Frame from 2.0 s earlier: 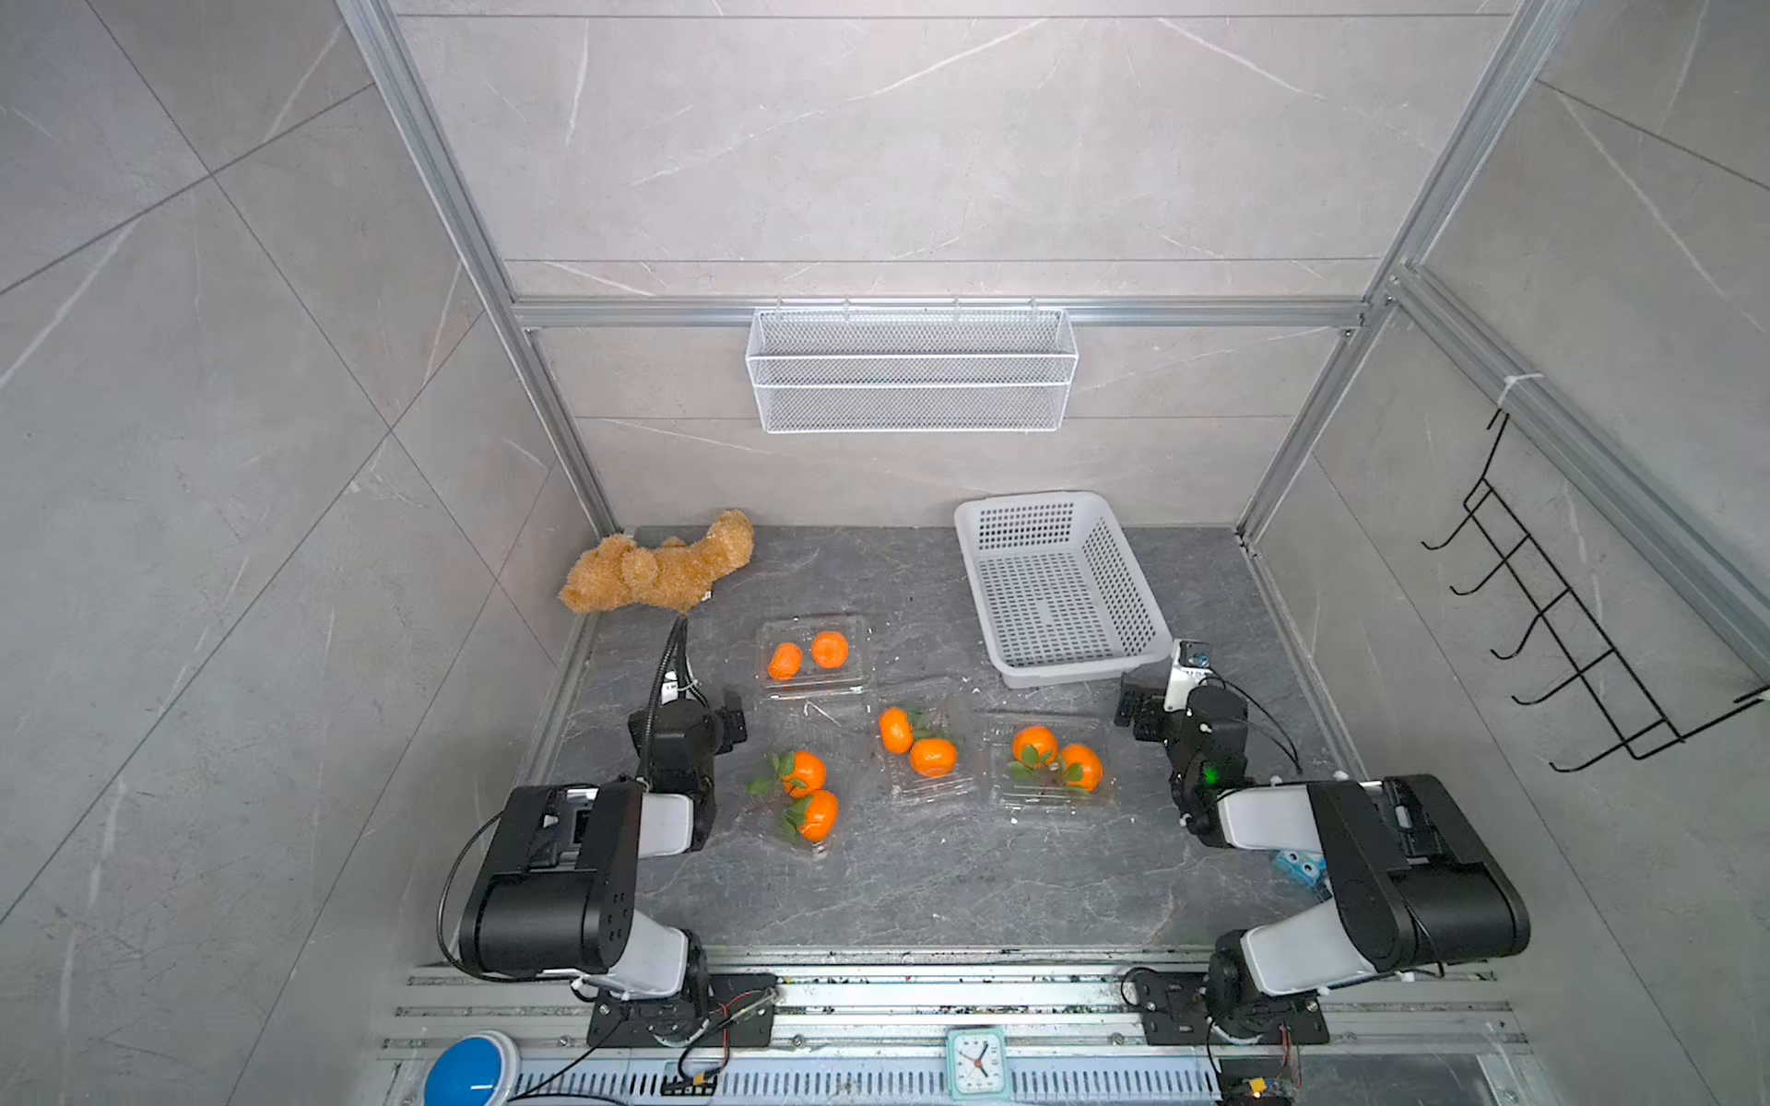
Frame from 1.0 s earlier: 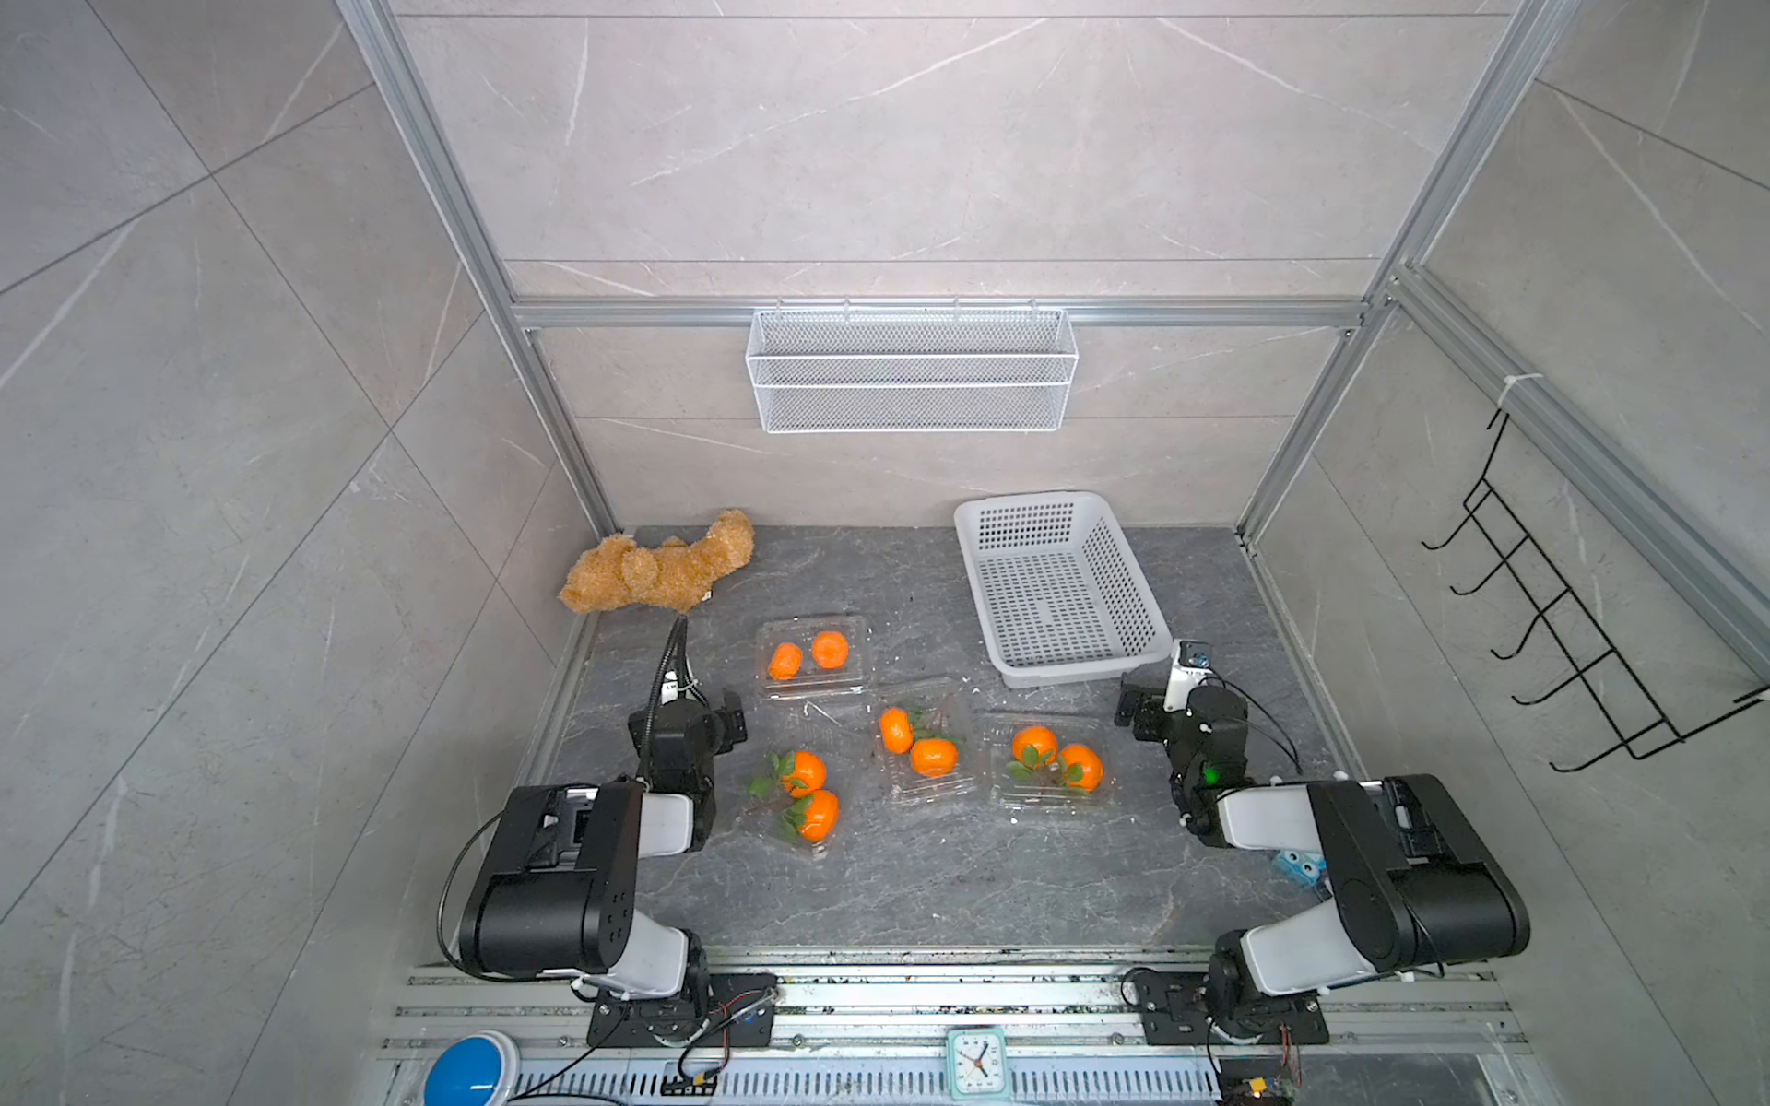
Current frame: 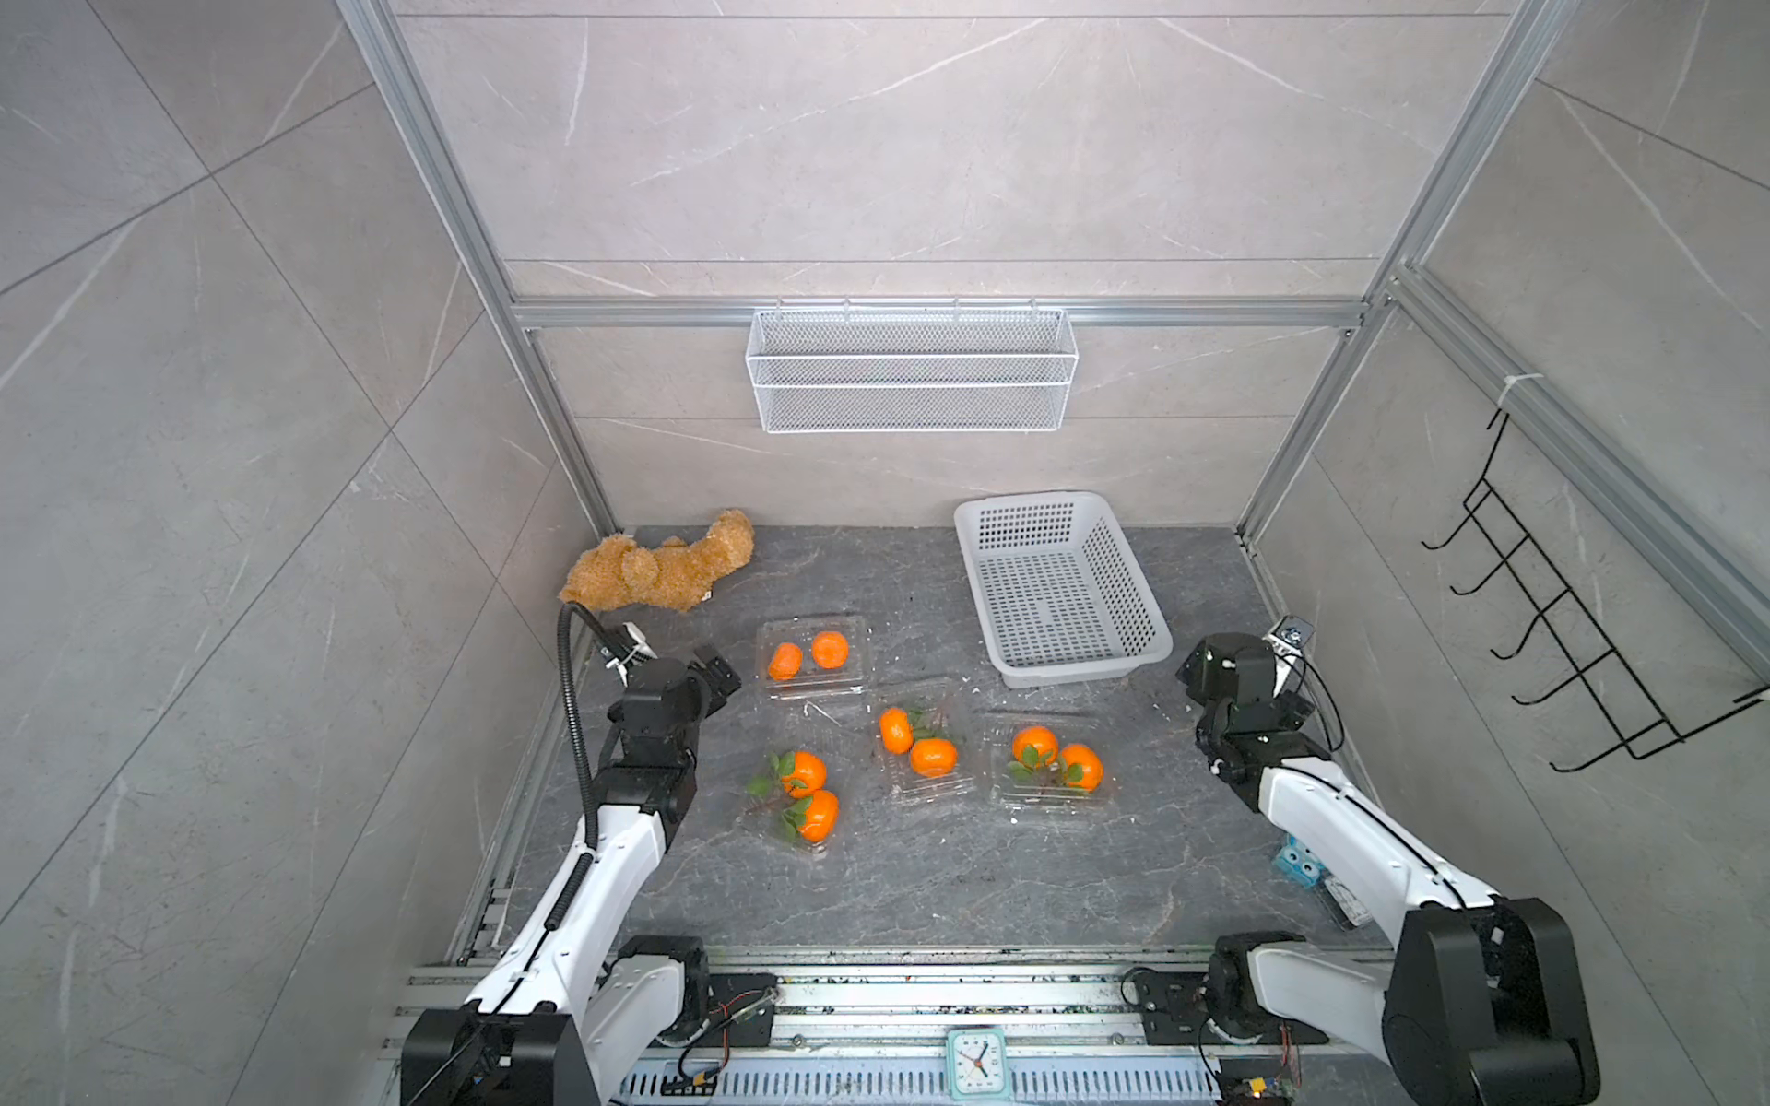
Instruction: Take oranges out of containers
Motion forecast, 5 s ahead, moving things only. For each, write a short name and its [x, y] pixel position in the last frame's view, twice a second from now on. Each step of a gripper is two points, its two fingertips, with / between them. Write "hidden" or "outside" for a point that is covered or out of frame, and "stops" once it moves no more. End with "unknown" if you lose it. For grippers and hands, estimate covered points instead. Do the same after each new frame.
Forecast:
white plastic basket: [1059, 586] [1059, 586] [1060, 586] [1076, 587] [1149, 592] [1205, 594] stops
clear clamshell of leafy oranges: [1051, 758] [1051, 758] [1051, 758] [1051, 758] [1051, 758] [1051, 758] [1051, 758] [1051, 758] [1043, 756] [1001, 749] [943, 722]
clear clamshell of two oranges: [921, 741] [921, 741] [921, 741] [921, 741] [921, 741] [921, 741] [921, 741] [921, 741] [914, 740] [881, 735] [827, 712]
clear clamshell of small oranges: [810, 655] [810, 655] hidden hidden hidden [810, 655] [810, 655] [810, 655] [810, 654] [806, 647] [786, 619]
clear clamshell of leafy oranges: [802, 794] [802, 794] [802, 794] [802, 794] [802, 794] [802, 794] [802, 794] [802, 794] [800, 794] [788, 796] [764, 805]
robot's left gripper: [648, 688]/[708, 646] [766, 670]/[819, 633] [835, 665]/[892, 637] [835, 675]/[892, 648] [859, 652]/[916, 625] [881, 633]/[938, 607] [871, 641]/[931, 619] [838, 646]/[908, 633] [922, 736]/[995, 737] [909, 755]/[980, 755] [810, 731]/[876, 707]
robot's right gripper: [1215, 650]/[1284, 694] [1099, 607]/[1171, 626] [968, 623]/[1008, 616] [979, 619]/[990, 615] [1078, 624]/[1088, 622] [1132, 616]/[1141, 614] [1111, 613]/[1147, 607] [1082, 621]/[1154, 625] [1077, 762]/[1150, 770] [1014, 772]/[1079, 787] [932, 728]/[994, 745]

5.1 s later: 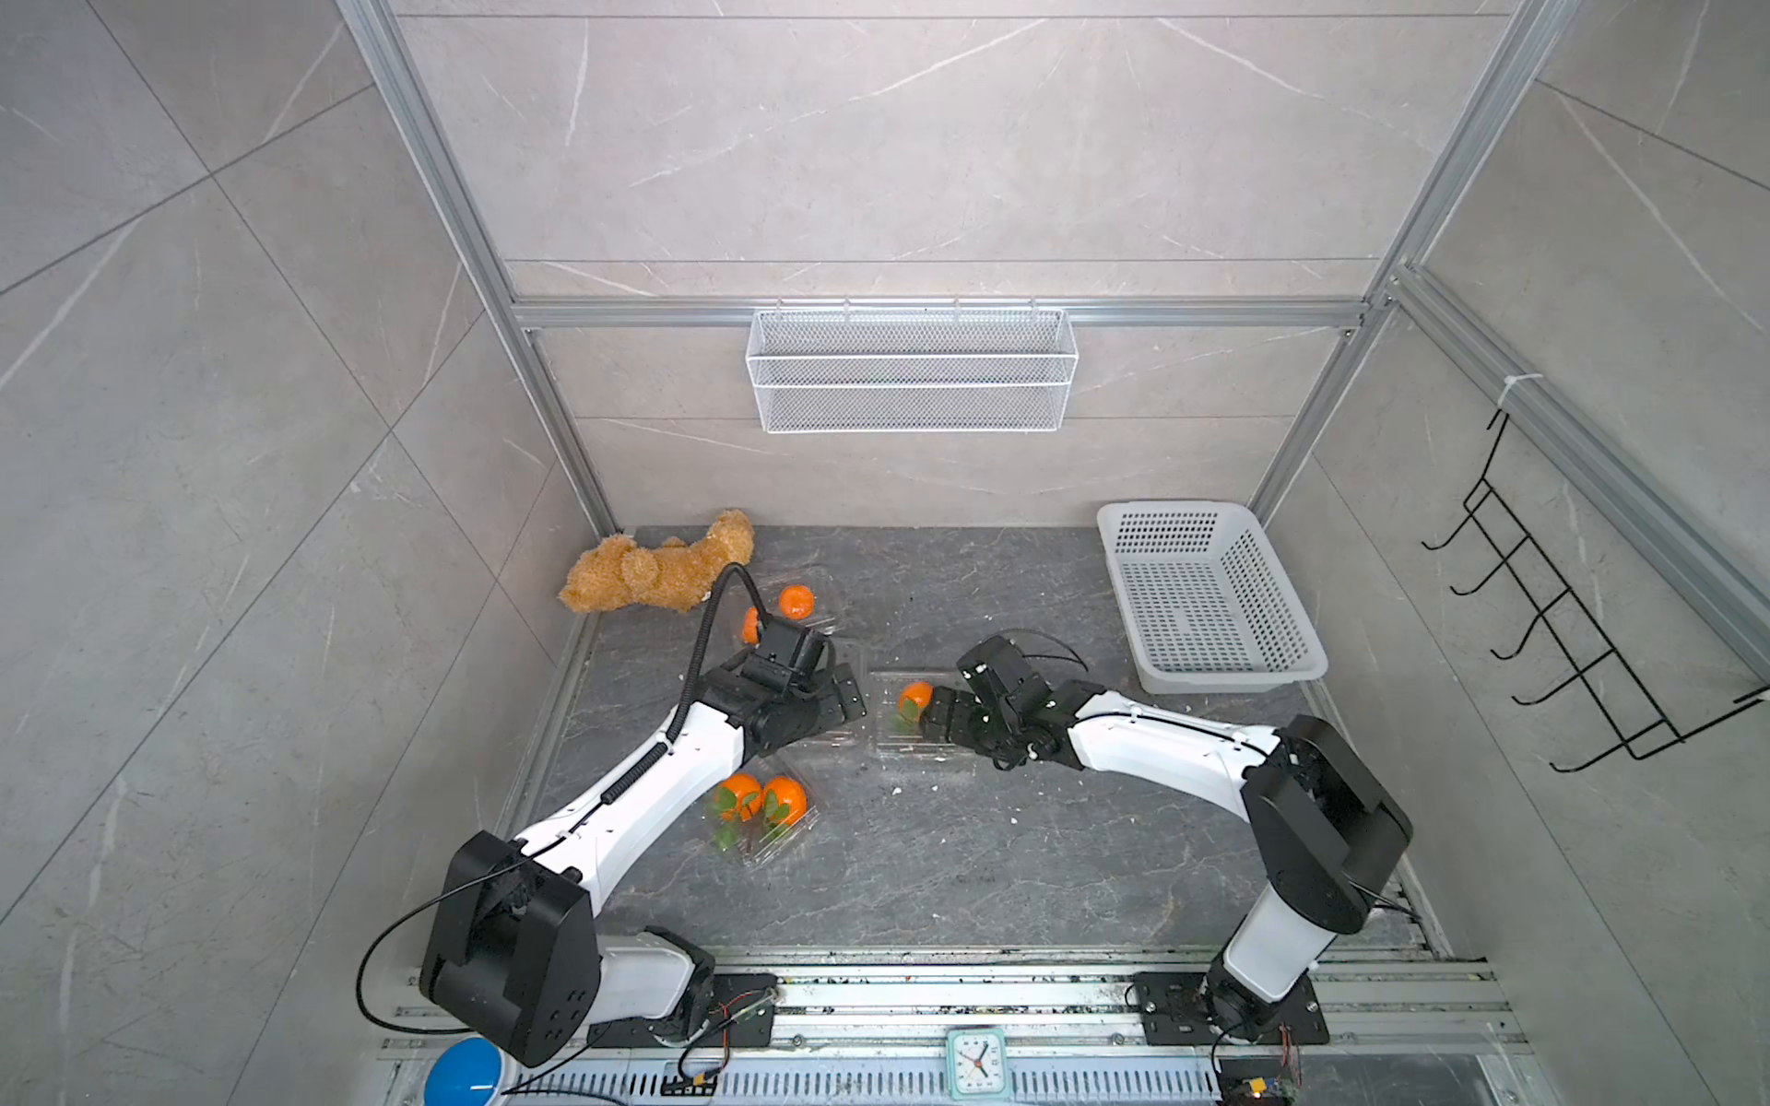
clear clamshell of leafy oranges: [929, 713] [926, 708] [929, 708] [954, 705] [960, 705] [964, 698] [973, 687] [980, 682] [986, 677] stops
robot's left gripper: [793, 726]/[858, 699] [803, 736]/[867, 709] [832, 726]/[894, 700] [888, 713]/[951, 696] [891, 681]/[955, 667] [888, 700]/[951, 687] [914, 675]/[975, 661] [923, 653]/[984, 645] stops
robot's right gripper: [923, 720]/[984, 737] [935, 704]/[998, 714] [951, 709]/[1013, 715] [974, 710]/[1035, 721] [987, 693]/[1042, 706] [974, 692]/[1018, 704] [987, 710]/[1028, 722] [1024, 692]/[1059, 711] [1028, 668]/[1048, 690] [1027, 666]/[1042, 686] [1028, 664]/[1037, 681]

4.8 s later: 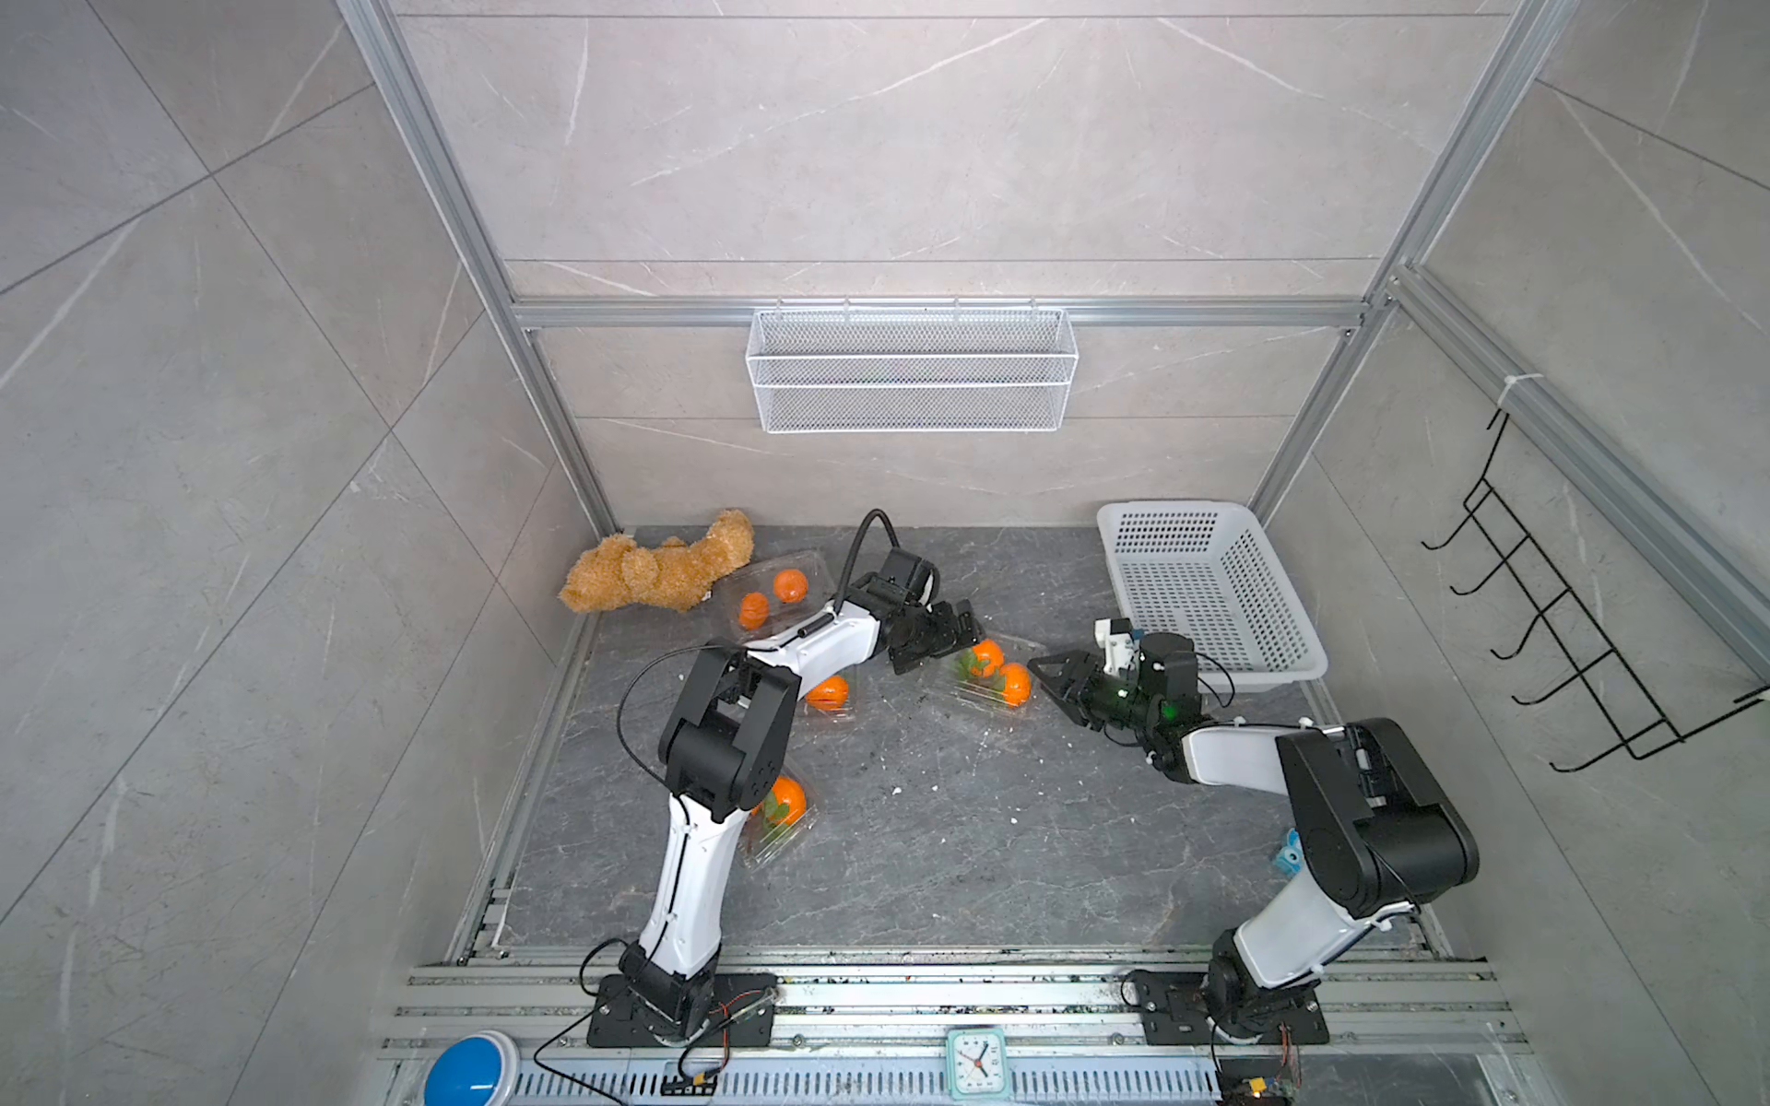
robot's left gripper: [934, 658]/[986, 636] [935, 658]/[986, 635] [935, 656]/[985, 630] [940, 652]/[988, 624] [928, 663]/[980, 638] [873, 636]/[935, 620] [901, 697]/[955, 672] [948, 713]/[981, 679] stops

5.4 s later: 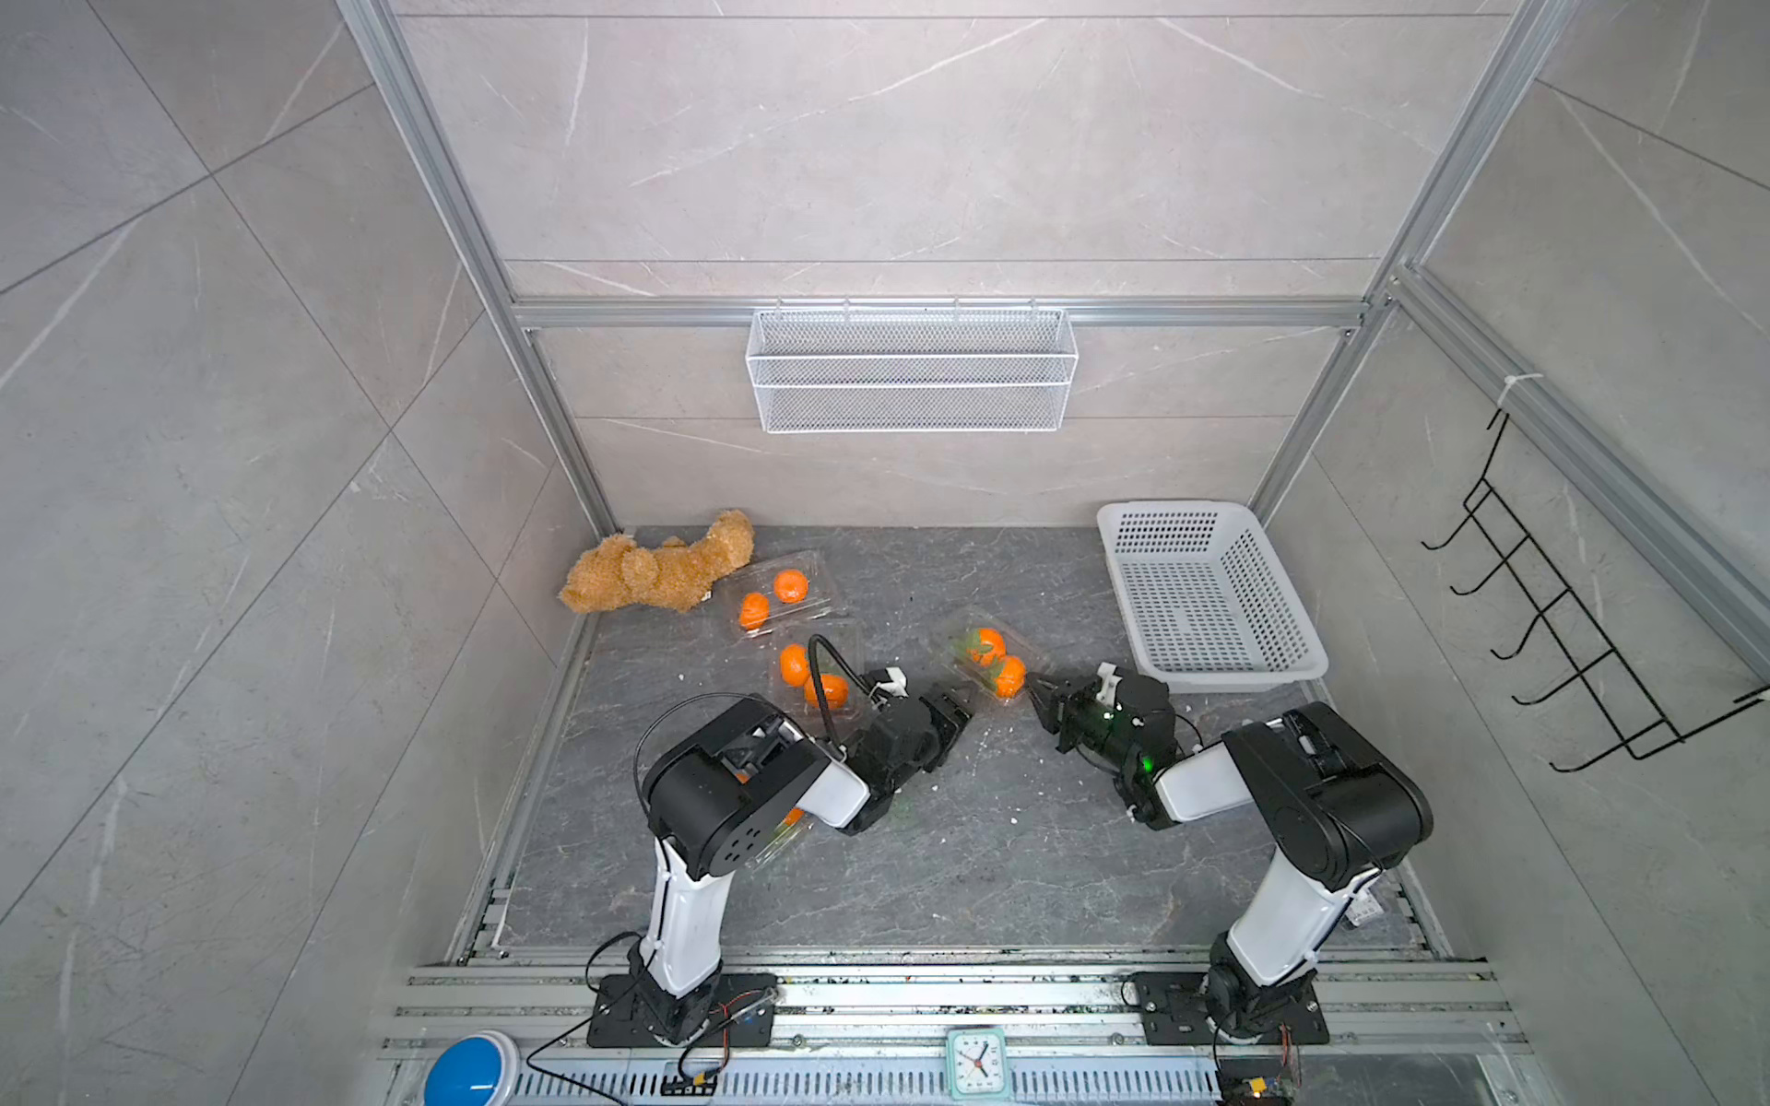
robot's right gripper: [1027, 676]/[1027, 684] [1024, 677]/[1024, 686] [1021, 676]/[1020, 685] [1015, 664]/[1014, 675] [1006, 663]/[1005, 677] [998, 657]/[997, 672] [993, 654]/[991, 671] [987, 649]/[984, 666] [975, 648]/[971, 666] [983, 651]/[981, 672] [999, 670]/[1006, 695]

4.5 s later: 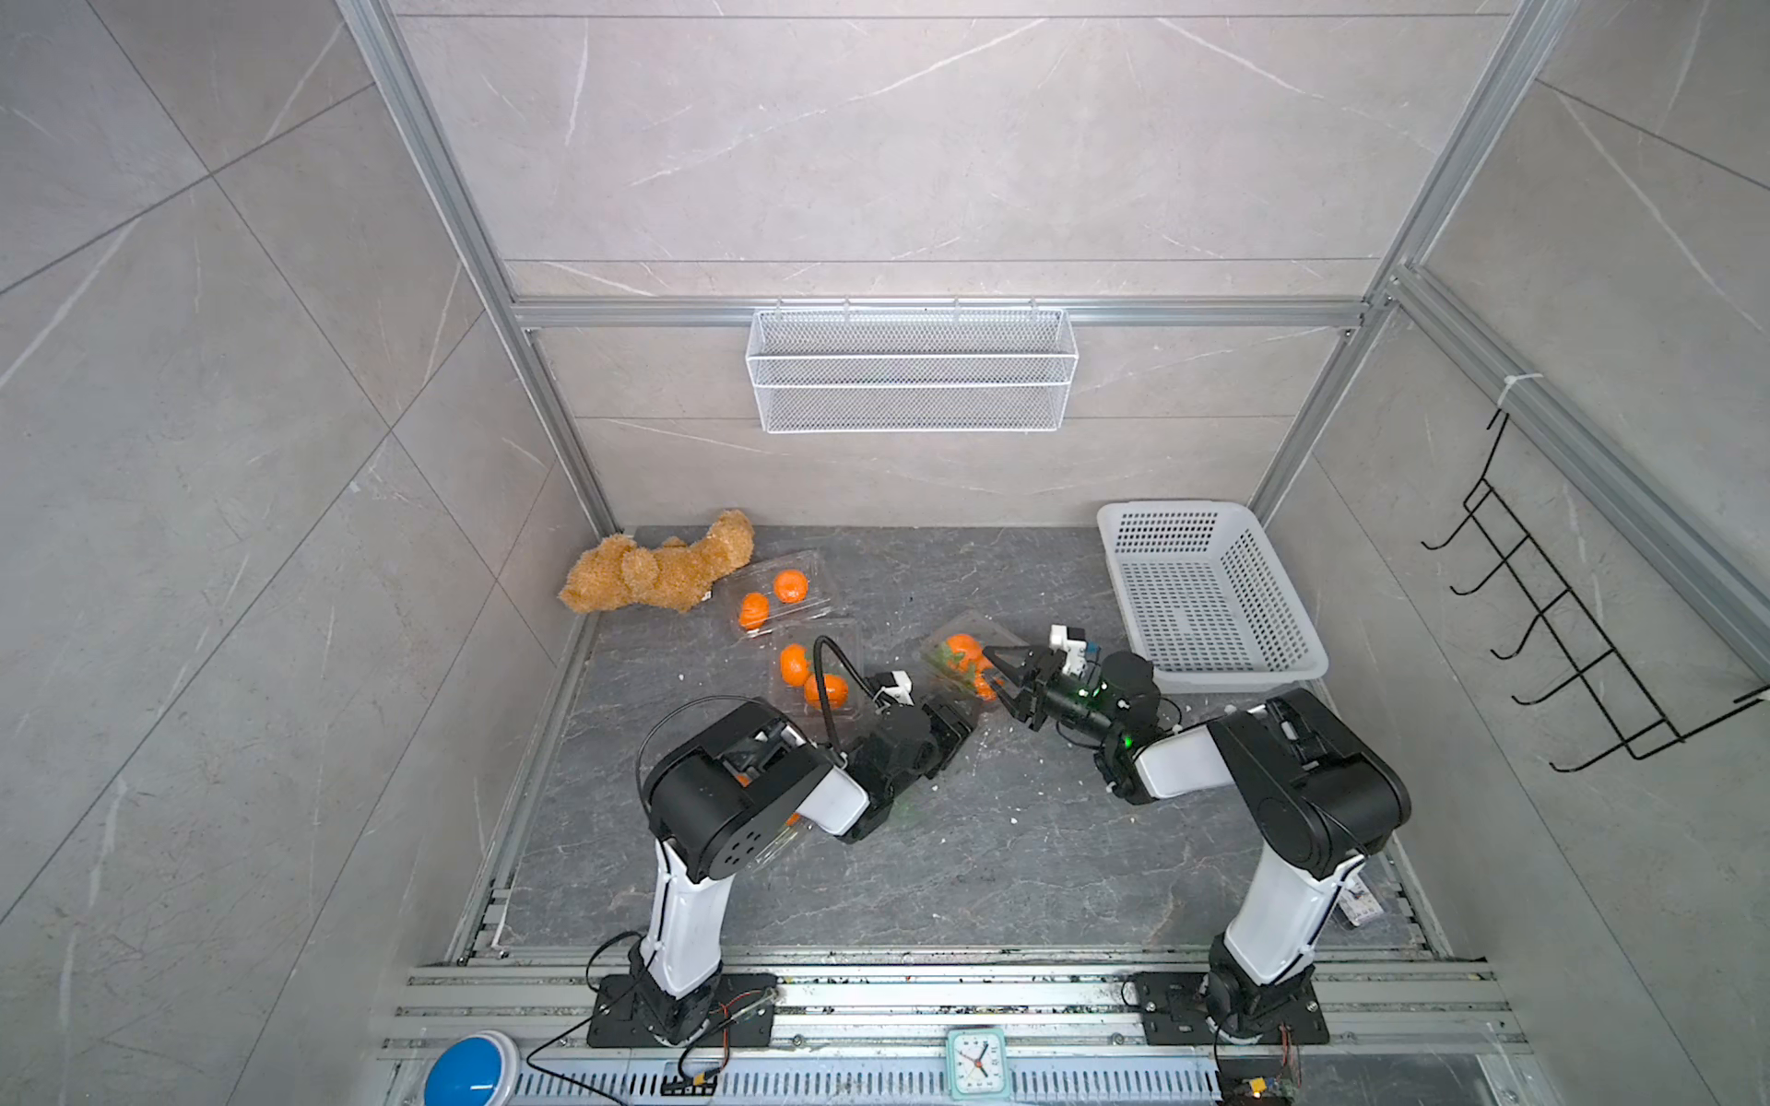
clear clamshell of leafy oranges: [973, 664] [985, 675] [998, 688] [1006, 698] [1015, 703] [1016, 705] [1018, 708] [1005, 696] [984, 681] [962, 666] [970, 669]
robot's left gripper: [962, 721]/[979, 697] [939, 728]/[967, 700] [916, 640]/[961, 611] [980, 638]/[1030, 618] [980, 655]/[1031, 637] [966, 688]/[1019, 673] [956, 698]/[1010, 684] [949, 720]/[1001, 703] [936, 732]/[991, 712] [877, 606]/[941, 594] [930, 621]/[988, 618]
robot's right gripper: [985, 650]/[983, 671] [1000, 671]/[1009, 697] [1012, 700]/[1039, 722] [1020, 704]/[1054, 720] [1035, 700]/[1078, 712] [1052, 711]/[1107, 721] [1054, 718]/[1113, 725] [1017, 704]/[1064, 715] [984, 656]/[1035, 661] [996, 708]/[1049, 724] [982, 693]/[1027, 716]

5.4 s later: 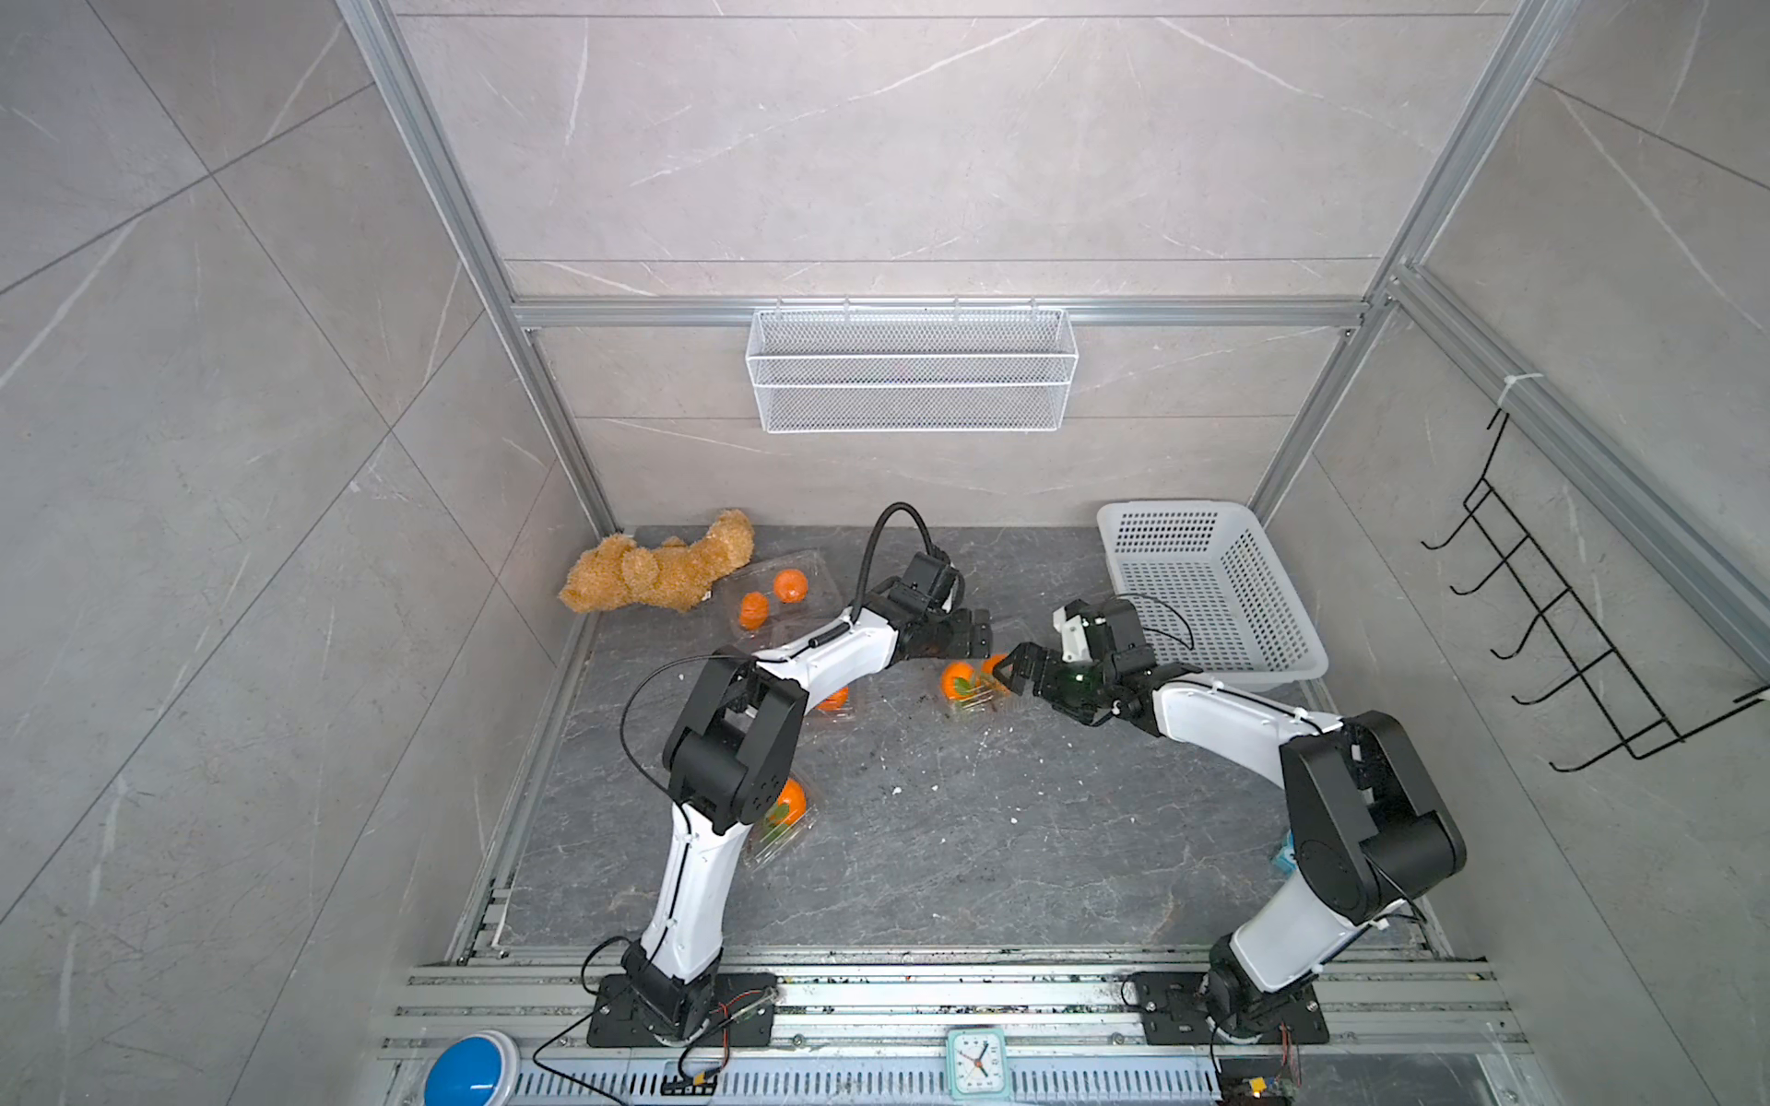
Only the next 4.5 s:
robot's left gripper: [935, 641]/[993, 639] [920, 682]/[982, 675] [922, 650]/[985, 643] [925, 678]/[987, 670] [937, 679]/[997, 667] [943, 676]/[1001, 662] [948, 680]/[1005, 664] [934, 689]/[990, 670] [906, 727]/[951, 694] [925, 737]/[956, 698]
robot's right gripper: [993, 672]/[1042, 695] [1017, 682]/[1062, 705] [1014, 695]/[1043, 732] [1004, 699]/[1024, 735] [1003, 693]/[1018, 727] [1003, 690]/[1015, 724] [1001, 681]/[1009, 712] [1001, 690]/[1007, 708] [1006, 669]/[1008, 682] [1011, 669]/[1012, 681]

